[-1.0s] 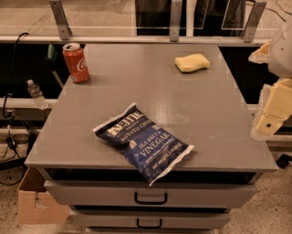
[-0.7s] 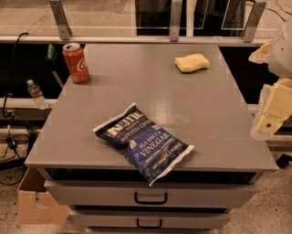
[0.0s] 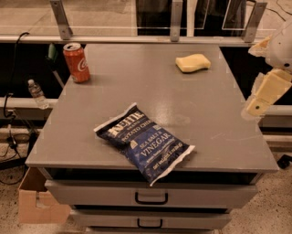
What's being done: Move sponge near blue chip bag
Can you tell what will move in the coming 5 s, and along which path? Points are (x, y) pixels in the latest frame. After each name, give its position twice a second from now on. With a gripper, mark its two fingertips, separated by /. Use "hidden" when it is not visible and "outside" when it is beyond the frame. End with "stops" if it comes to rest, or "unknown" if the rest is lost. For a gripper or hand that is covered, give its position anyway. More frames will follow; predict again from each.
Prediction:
robot gripper: (248, 117)/(250, 51) (238, 94)/(252, 40) (234, 85)/(254, 36) (227, 82)/(250, 39) (216, 75)/(235, 45) (204, 69)/(221, 51) (194, 68)/(210, 54) (186, 70)/(201, 55) (178, 72)/(193, 56) (180, 71)/(189, 58) (184, 69)/(189, 58)

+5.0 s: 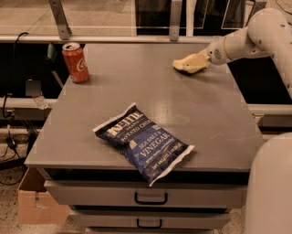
yellow sponge: (189, 64) (190, 65) (189, 68) (183, 81) (176, 94) (171, 105) (168, 113) (169, 115) (171, 116) stops
robot gripper: (184, 69)/(189, 58) (188, 71)/(193, 59) (188, 74)/(190, 60) (183, 87)/(184, 72) (178, 100)/(177, 83) (175, 112)/(171, 93) (172, 121)/(167, 100) (173, 123)/(167, 101) (177, 127)/(169, 95) (187, 125)/(180, 82) (198, 116)/(193, 72)

